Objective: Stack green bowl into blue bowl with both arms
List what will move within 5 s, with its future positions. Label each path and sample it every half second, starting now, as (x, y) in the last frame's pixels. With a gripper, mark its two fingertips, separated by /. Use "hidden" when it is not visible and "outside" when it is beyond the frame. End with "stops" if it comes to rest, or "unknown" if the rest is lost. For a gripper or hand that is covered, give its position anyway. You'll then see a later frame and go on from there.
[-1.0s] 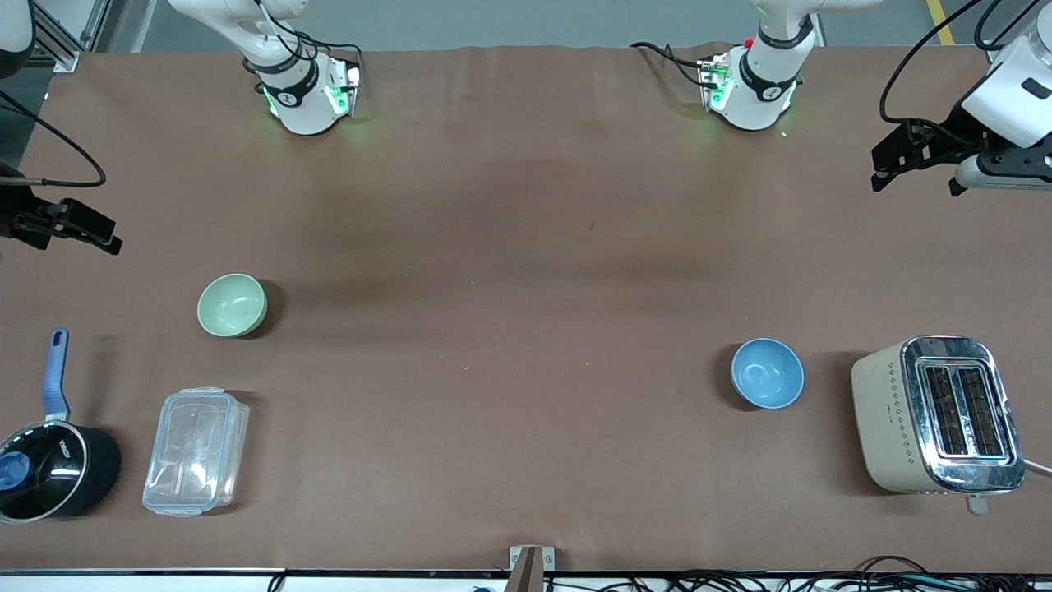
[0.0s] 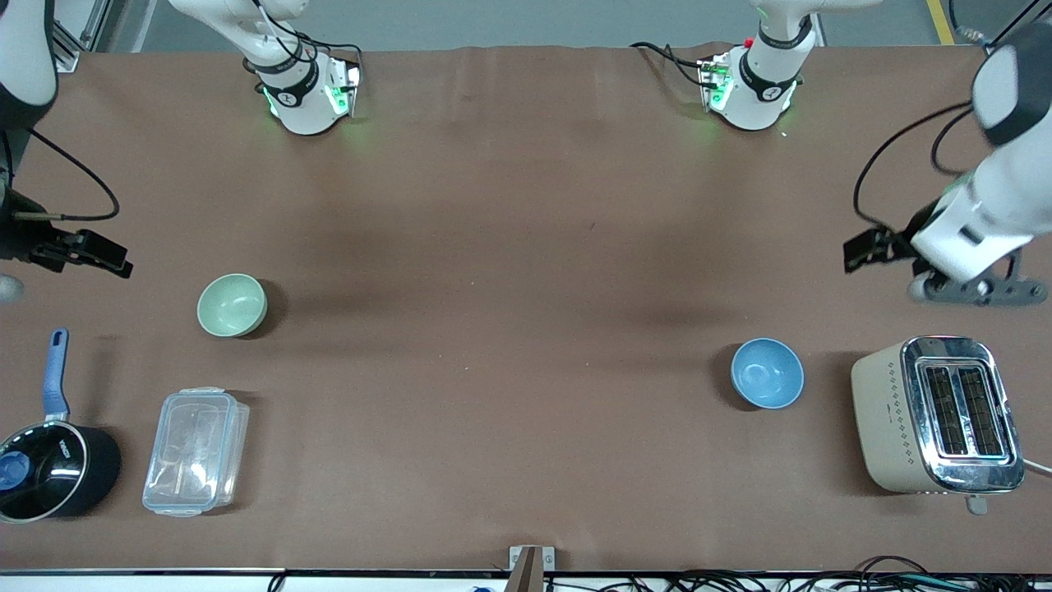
green bowl: (232, 306) (232, 306) (232, 306) (232, 306) (232, 306) (232, 306) (231, 308) (230, 310) (283, 315) (369, 317) (456, 318)
blue bowl: (766, 373) (766, 373) (766, 373) (765, 373) (742, 369) (661, 344) (579, 321) (523, 311) (515, 309) stops
robot's left gripper: (849, 268)/(911, 271) (799, 336)/(852, 340) (778, 366)/(820, 368) (785, 376)/(801, 377) (786, 383)/(789, 383) (689, 345)/(692, 344) (585, 315)/(587, 314) (541, 308)/(544, 308) (533, 323)/(560, 320) (651, 359)/(705, 350) (792, 327)/(856, 317)
robot's right gripper: (65, 267)/(127, 272) (102, 301)/(155, 304) (136, 307)/(182, 307) (163, 311)/(206, 310) (171, 310)/(212, 311) (187, 310)/(223, 312) (209, 310)/(214, 310) (205, 309)/(207, 309) (242, 325)/(244, 325) (337, 329)/(339, 330) (438, 316)/(440, 317)

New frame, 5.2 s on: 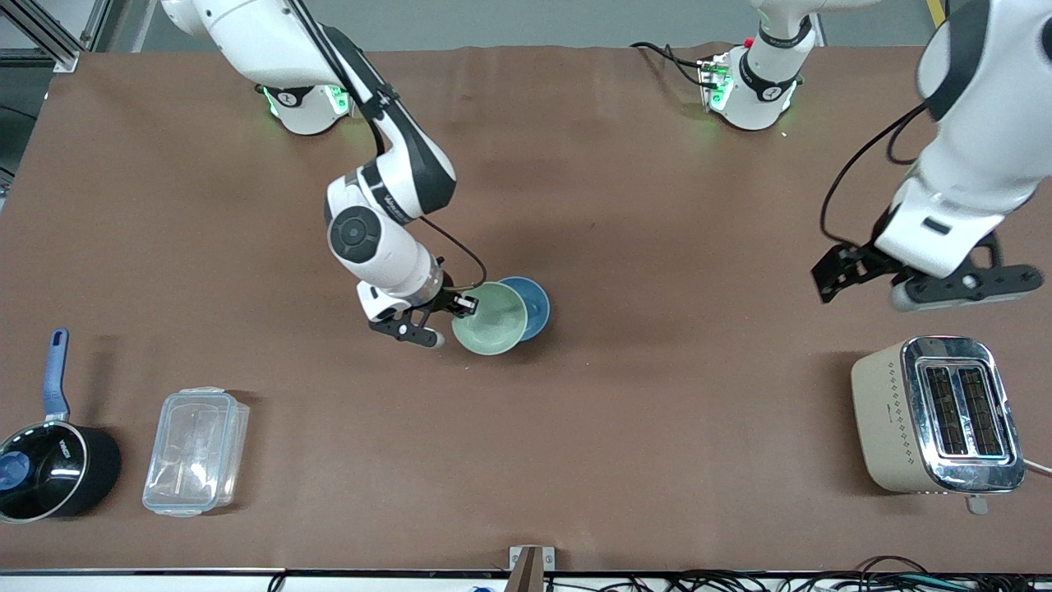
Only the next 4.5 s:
green bowl: (490, 319) (512, 308) stops
robot's left gripper: (826, 297)/(893, 289) (878, 225)/(948, 225) (881, 204)/(951, 205) (879, 203)/(949, 204) (880, 204)/(950, 205) (880, 209)/(950, 210) stops
robot's right gripper: (460, 312)/(462, 313) (490, 300)/(492, 300) (486, 299)/(488, 299) (481, 297)/(494, 300) (444, 296)/(480, 307) (292, 325)/(331, 339) (184, 324)/(226, 339) (46, 285)/(98, 297) outside/(35, 240) outside/(50, 213)

